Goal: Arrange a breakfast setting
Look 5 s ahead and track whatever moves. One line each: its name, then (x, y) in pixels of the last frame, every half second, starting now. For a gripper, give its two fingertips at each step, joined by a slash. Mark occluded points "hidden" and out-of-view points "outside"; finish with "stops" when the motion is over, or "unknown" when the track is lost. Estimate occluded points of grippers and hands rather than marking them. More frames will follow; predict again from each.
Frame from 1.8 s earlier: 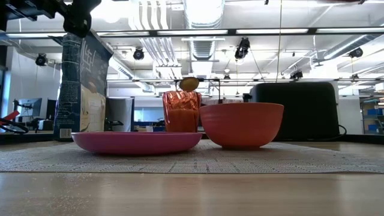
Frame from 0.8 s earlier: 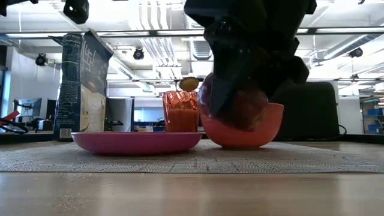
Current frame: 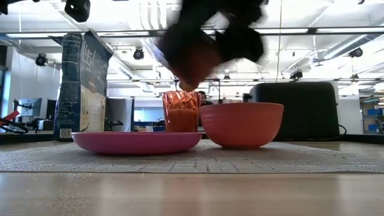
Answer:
dark red apple: (193, 61) (158, 36) (156, 29) (169, 16) (167, 9) (163, 6) (161, 7) (159, 9) (158, 10) stops
robot's left gripper: outside outside (112, 7)/outside (115, 3)/outside (126, 11)/outside (129, 7)/outside (132, 13)/(117, 1) (130, 15)/outside (133, 14)/(121, 0) (134, 9)/outside (140, 8)/outside
robot's right gripper: (167, 54)/(189, 74) (143, 38)/(163, 45) (144, 33)/(162, 37) (156, 21)/(173, 25) (151, 8)/(169, 15) (151, 7)/(169, 14) (153, 12)/(171, 17) (145, 8)/(163, 19) (142, 8)/(161, 21) stops

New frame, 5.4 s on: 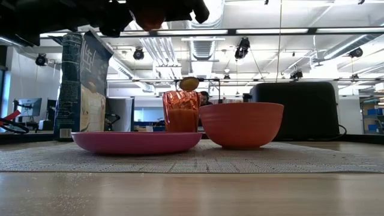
dark red apple: (148, 10) (143, 1) (144, 2) (144, 4) (145, 6) (145, 20) (141, 46) (126, 87) (116, 114) (121, 128) (122, 129)
robot's left gripper: (147, 7)/outside (148, 0)/outside outside outside outside (160, 2)/outside (151, 45)/(154, 39) (135, 85)/(139, 85) (125, 111)/(130, 111) (130, 125)/(136, 127) (138, 120)/(144, 125)
robot's right gripper: (131, 4)/(150, 18) outside/(144, 7) outside/(142, 5) outside/(143, 9) outside/(144, 11) outside/(153, 13) (177, 15)/(197, 30) (180, 23)/(200, 36) stops

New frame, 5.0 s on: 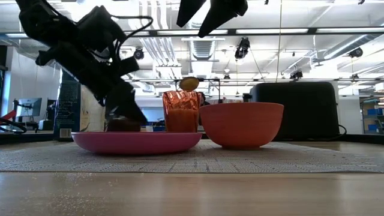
robot's left gripper: (138, 120)/(144, 125) (145, 102)/(151, 105) (139, 53)/(141, 43) (135, 37)/(125, 20) (132, 37)/(122, 17) (132, 34)/(121, 16) (132, 37)/(122, 19) (132, 38)/(124, 22) (132, 30)/(125, 19) (131, 31)/(125, 20) (128, 28)/(122, 16)
robot's right gripper: (181, 25)/(200, 37) (184, 28)/(201, 37) (202, 69)/(210, 61) (198, 75)/(203, 62) (190, 77)/(196, 65) (190, 89)/(196, 77) (191, 90)/(196, 78) (193, 86)/(195, 82) (191, 85)/(191, 85) (196, 81)/(196, 81) (204, 93)/(208, 89)

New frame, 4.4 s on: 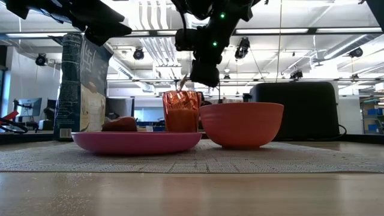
gold spoon: (183, 104) (183, 104) (183, 104) (183, 104) (183, 104) (183, 104) (183, 105) (183, 105) (186, 93) (187, 66) (175, 43)
robot's left gripper: (132, 31)/(125, 20) (130, 27)/(123, 15) (128, 33)/(122, 21) (129, 35)/(124, 24) (129, 35)/(124, 24) (130, 37)/(125, 27) (130, 39)/(127, 30) (131, 41)/(129, 32) (132, 41)/(130, 32) (133, 38)/(131, 28) (142, 26)/(139, 21)
robot's right gripper: (197, 80)/(197, 80) (203, 89)/(206, 86) (206, 82)/(209, 76) (194, 70)/(188, 63) (187, 80)/(178, 72) (188, 82)/(181, 76) (184, 81)/(180, 77) (183, 79)/(182, 79) (185, 74)/(185, 74) (186, 42)/(186, 42) (173, 6)/(173, 6)

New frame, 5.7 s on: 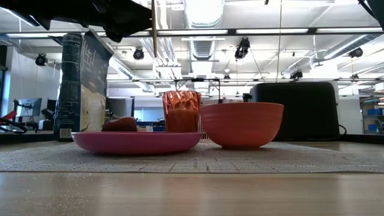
gold spoon: (154, 14) (166, 28) (152, 26) (149, 26) (148, 26) (148, 13) (150, 2) (150, 0) (149, 0) (158, 0) (191, 7)
robot's left gripper: (155, 23)/(154, 15) (152, 17)/(151, 10) (155, 12)/(154, 4) (155, 10)/(154, 6) (154, 10)/(154, 10) (154, 1)/(154, 1) outside outside outside outside outside
robot's right gripper: outside outside outside outside outside (173, 2)/(177, 7) (158, 3)/(163, 9) outside outside outside (205, 30)/(205, 30)

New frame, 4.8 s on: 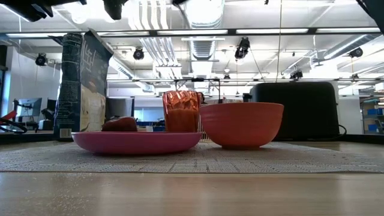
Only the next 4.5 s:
gold spoon: (173, 0) (217, 17) (273, 28) (295, 72) (318, 85) (316, 103) (315, 121) (313, 140) (313, 143) (313, 147)
robot's left gripper: outside outside outside (128, 0)/outside (116, 0)/outside (115, 3)/outside (115, 3)/outside (115, 3)/outside (115, 2)/outside outside
robot's right gripper: (175, 5)/(175, 5) (224, 28)/(224, 28) (274, 33)/(275, 33) (294, 75)/(295, 75) (311, 87)/(312, 87) (330, 115)/(331, 115) (324, 133)/(325, 134) (311, 144)/(312, 144) (302, 129)/(317, 135) (278, 47)/(281, 59)

